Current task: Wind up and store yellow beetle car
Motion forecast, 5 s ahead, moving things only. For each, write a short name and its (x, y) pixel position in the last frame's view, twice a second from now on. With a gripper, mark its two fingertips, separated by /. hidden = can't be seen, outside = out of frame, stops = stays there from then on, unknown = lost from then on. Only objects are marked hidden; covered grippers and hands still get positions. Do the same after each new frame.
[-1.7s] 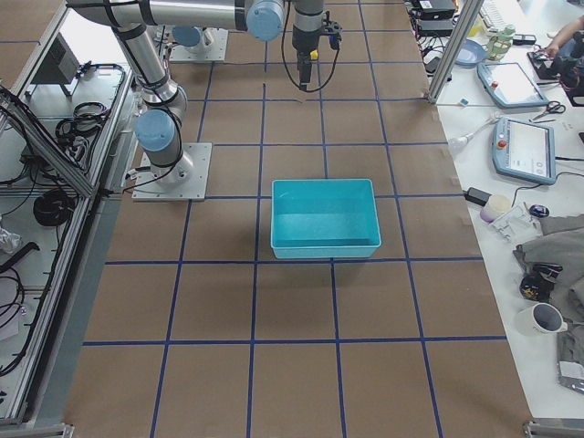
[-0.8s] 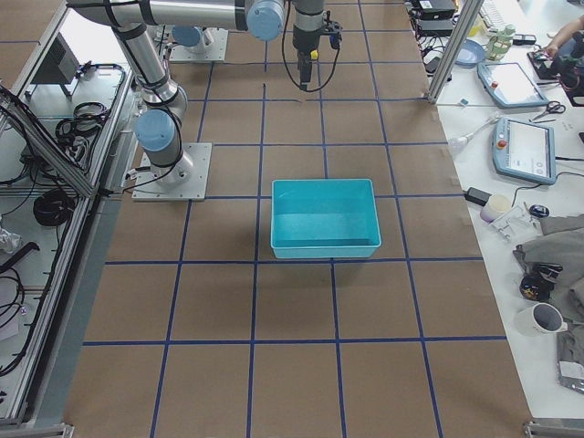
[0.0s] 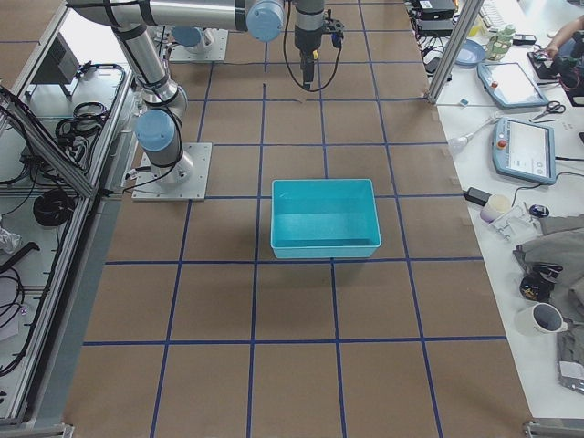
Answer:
robot's left gripper: outside outside outside outside outside (318, 8)/(303, 14) (327, 24)/(309, 26) (325, 34)/(309, 34) (320, 43)/(305, 43) (321, 44)/(307, 44) (323, 46)/(309, 46)

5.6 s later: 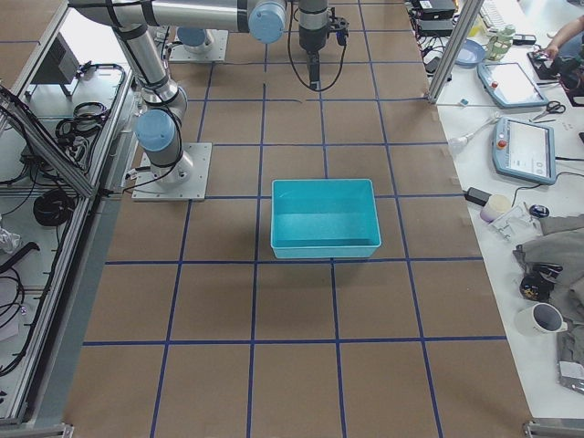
yellow beetle toy car: hidden hidden hidden hidden hidden hidden hidden hidden hidden (319, 85) (325, 123)
robot's left gripper: (322, 49)/(309, 49) (321, 49)/(308, 49) (320, 49)/(307, 49) (319, 49)/(306, 50) (317, 50)/(308, 50) (316, 45)/(308, 45) (315, 39)/(307, 39) (315, 36)/(306, 36) (319, 34)/(303, 34) stops

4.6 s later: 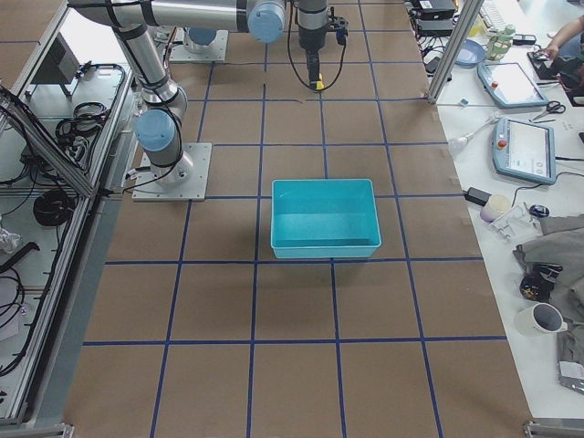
yellow beetle toy car: (319, 85) (327, 135) (332, 170) (333, 174) (334, 176) (334, 176) (334, 176) (334, 176) (334, 176) (335, 174) (338, 165)
robot's left gripper: (320, 33)/(303, 34) (323, 31)/(306, 32) (327, 26)/(310, 30) (324, 13)/(314, 21) outside/(316, 0) outside outside stops
robot's right gripper: (311, 71)/(313, 89) (310, 71)/(313, 89) (310, 76)/(313, 94) (314, 89)/(328, 104) (317, 116)/(341, 125) (326, 146)/(351, 150) (325, 163)/(349, 166) (322, 170)/(346, 173) (321, 175)/(344, 179) (326, 179)/(339, 180) (332, 164)/(344, 166)

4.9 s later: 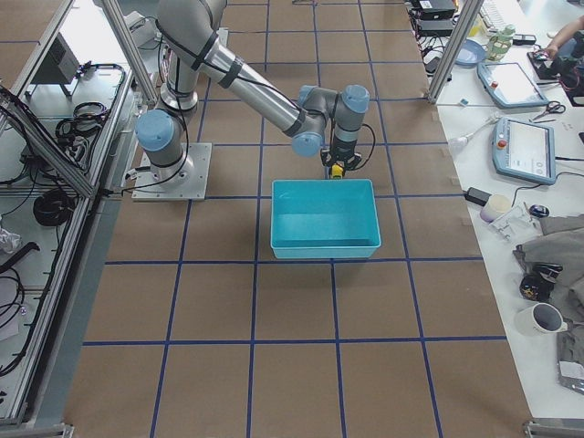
yellow beetle toy car: (337, 172) (345, 140) (339, 159) (332, 185) (324, 211) (323, 217) stops
robot's right gripper: (331, 170)/(343, 171) (337, 137)/(350, 139) (335, 156)/(348, 159) (323, 197)/(336, 200) (315, 211)/(328, 214) (318, 205)/(344, 211) (325, 177)/(350, 191) (337, 125)/(346, 147) (338, 90)/(333, 110) (330, 65)/(326, 84) (329, 64)/(325, 82)

